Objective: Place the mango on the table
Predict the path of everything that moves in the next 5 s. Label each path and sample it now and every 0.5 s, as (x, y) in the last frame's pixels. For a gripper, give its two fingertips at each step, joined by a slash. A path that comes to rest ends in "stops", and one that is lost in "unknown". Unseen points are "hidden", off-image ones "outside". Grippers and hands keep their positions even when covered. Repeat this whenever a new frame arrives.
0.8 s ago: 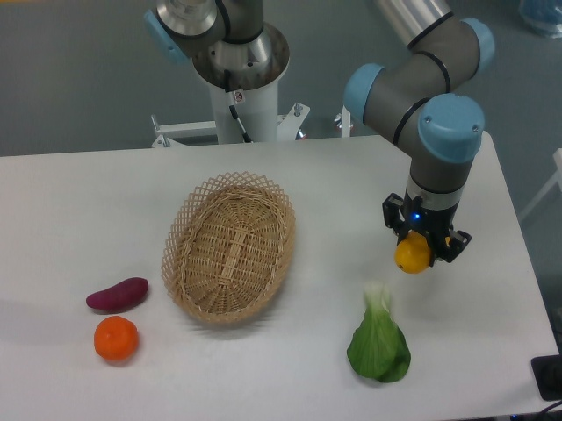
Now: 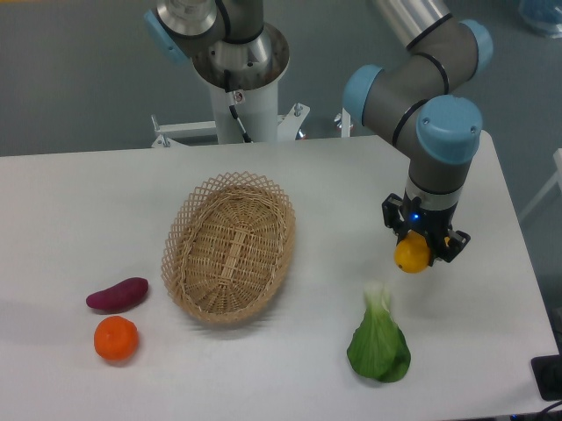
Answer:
yellow mango: (423, 246) (426, 246) (421, 244) (408, 233) (400, 232) (385, 243) (368, 252) (363, 254) stops
gripper: (428, 259)/(405, 246) (429, 260)/(407, 247) (425, 258)/(404, 245) (416, 254)/(395, 241) (398, 237)/(380, 223) (388, 261)/(368, 247) (370, 271)/(348, 255) (368, 270)/(341, 248) (371, 271)/(337, 243) (394, 272)/(354, 247) (418, 266)/(375, 240)

